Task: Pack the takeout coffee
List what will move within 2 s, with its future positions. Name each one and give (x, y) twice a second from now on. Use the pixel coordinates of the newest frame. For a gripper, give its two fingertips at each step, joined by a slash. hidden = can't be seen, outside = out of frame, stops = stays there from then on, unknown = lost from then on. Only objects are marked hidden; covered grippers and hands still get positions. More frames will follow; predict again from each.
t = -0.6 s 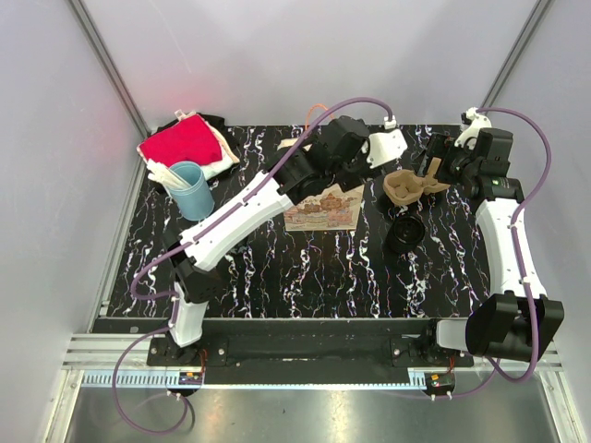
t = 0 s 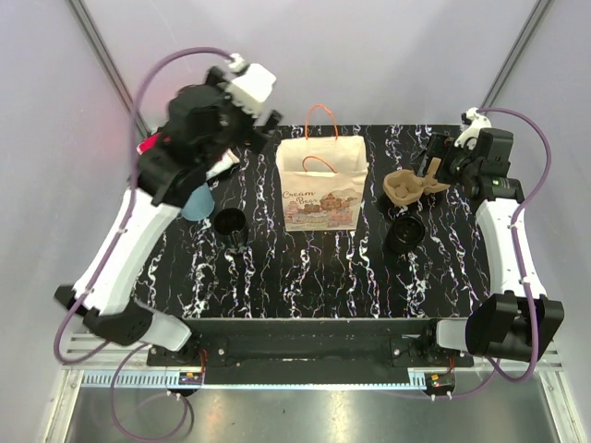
robot's left gripper: (234, 96)/(270, 122) (166, 128)/(201, 135) (157, 147)/(190, 149) (133, 118)/(174, 125) (138, 132)/(176, 136)
robot's right gripper: (413, 163)/(441, 169) (421, 154)/(454, 154) (449, 132)/(491, 128) (473, 123)/(521, 125) (473, 128)/(520, 132)

